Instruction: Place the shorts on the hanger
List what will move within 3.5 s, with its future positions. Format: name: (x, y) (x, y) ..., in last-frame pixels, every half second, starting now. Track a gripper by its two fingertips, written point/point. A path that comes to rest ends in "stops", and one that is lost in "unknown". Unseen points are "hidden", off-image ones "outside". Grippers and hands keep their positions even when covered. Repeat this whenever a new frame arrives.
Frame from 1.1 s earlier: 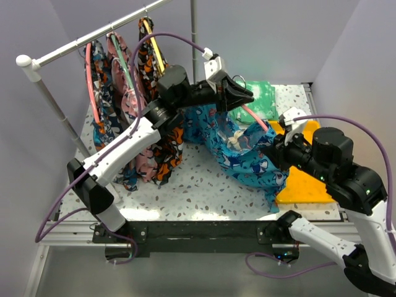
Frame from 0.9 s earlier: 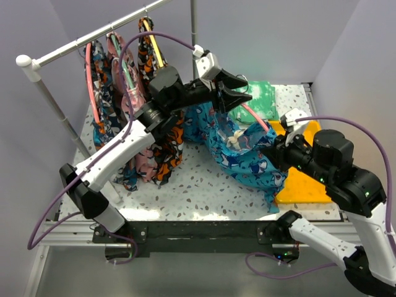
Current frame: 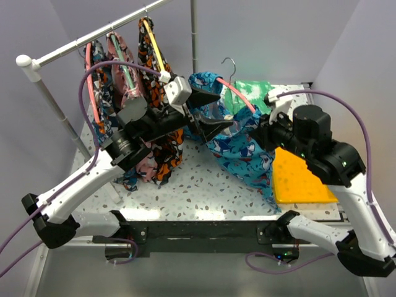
blue patterned shorts: (235, 137) (216, 112) (201, 92) (191, 80) (186, 73) (184, 71) (187, 75) (185, 75)
pink hanger with metal hook: (231, 88) (207, 58) (192, 36) (181, 24) (176, 18) (175, 17) (176, 24) (175, 25)
robot's left gripper: (221, 97)/(233, 121) (211, 128)/(223, 148) (209, 150)/(220, 169) (210, 159)/(221, 177) (209, 159)/(220, 177) (209, 159)/(220, 176) (208, 158)/(220, 176) (207, 158)/(222, 174)
robot's right gripper: (251, 132)/(253, 131) (230, 99)/(232, 98) (214, 73)/(216, 71) (203, 59)/(205, 58) (198, 57)/(200, 56) (194, 58)/(196, 56) (194, 63)/(215, 55) (228, 109)/(251, 108)

